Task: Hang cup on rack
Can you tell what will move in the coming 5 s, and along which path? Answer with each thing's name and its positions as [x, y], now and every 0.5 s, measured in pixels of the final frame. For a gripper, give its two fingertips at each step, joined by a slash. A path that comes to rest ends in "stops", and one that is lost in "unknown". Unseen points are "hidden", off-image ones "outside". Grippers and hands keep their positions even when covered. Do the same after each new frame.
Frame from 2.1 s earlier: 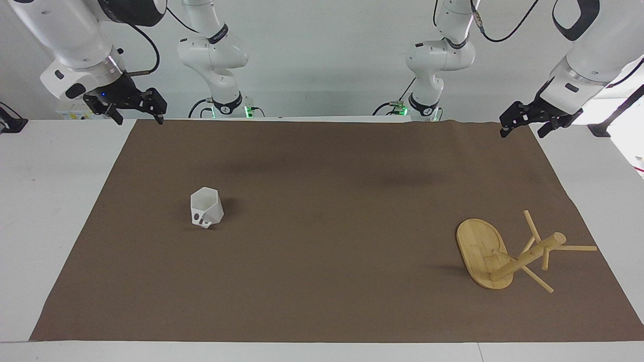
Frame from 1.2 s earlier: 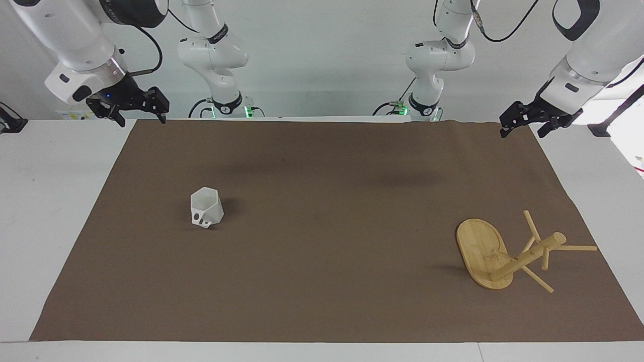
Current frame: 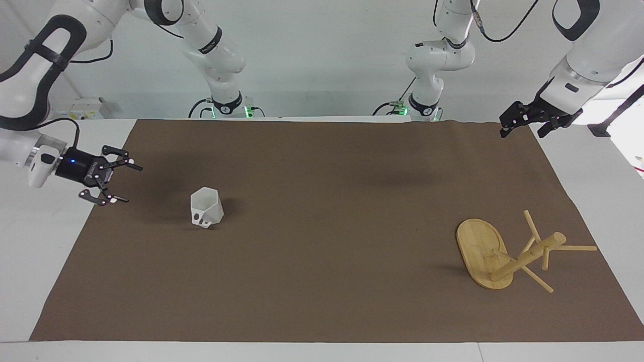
white hexagonal cup: [206, 207] [206, 207] [206, 207] [206, 207] [206, 207] [210, 206] [213, 204] [266, 203] [332, 195] [375, 188] [388, 181]
robot's left gripper: [505, 134]/[540, 133] [505, 134]/[540, 133] [505, 134]/[540, 133] [505, 134]/[540, 133] [505, 134]/[540, 133] [505, 134]/[540, 133] [505, 134]/[540, 133] [505, 134]/[540, 133] [505, 134]/[540, 134] [470, 146]/[504, 143] [399, 166]/[430, 161]
robot's right gripper: [128, 200]/[141, 171] [161, 212]/[169, 186] [186, 214]/[192, 190] [196, 217]/[202, 193] [203, 220]/[209, 196] [209, 218]/[214, 195] [218, 217]/[222, 198] [257, 219]/[259, 199] [343, 207]/[344, 185] [378, 200]/[382, 179] [386, 196]/[390, 175]

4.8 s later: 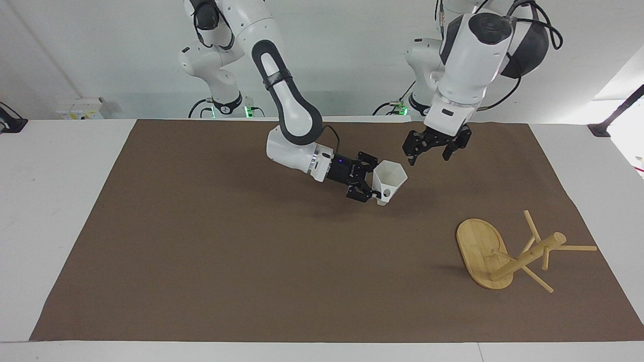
white hexagonal cup: [388, 181] [388, 182] [389, 183] [389, 185] [402, 188] [428, 200] [452, 226] [471, 246] [484, 251] [492, 262] [494, 260]
robot's left gripper: [412, 164]/[444, 159] [392, 178]/[420, 172] [399, 181]/[402, 180] [400, 181]/[401, 181] [413, 184]/[414, 184] [438, 198]/[438, 198] [458, 226]/[459, 226] [475, 240]/[476, 240] [486, 243]/[486, 243] [487, 248]/[489, 243] [488, 236]/[497, 220]
robot's right gripper: [386, 196]/[390, 175] [386, 196]/[390, 176] [387, 195]/[391, 175] [382, 199]/[388, 174] [321, 226]/[326, 200] [226, 223]/[229, 194] [178, 182]/[192, 152] [135, 141]/[169, 125] [123, 122]/[160, 120] stops

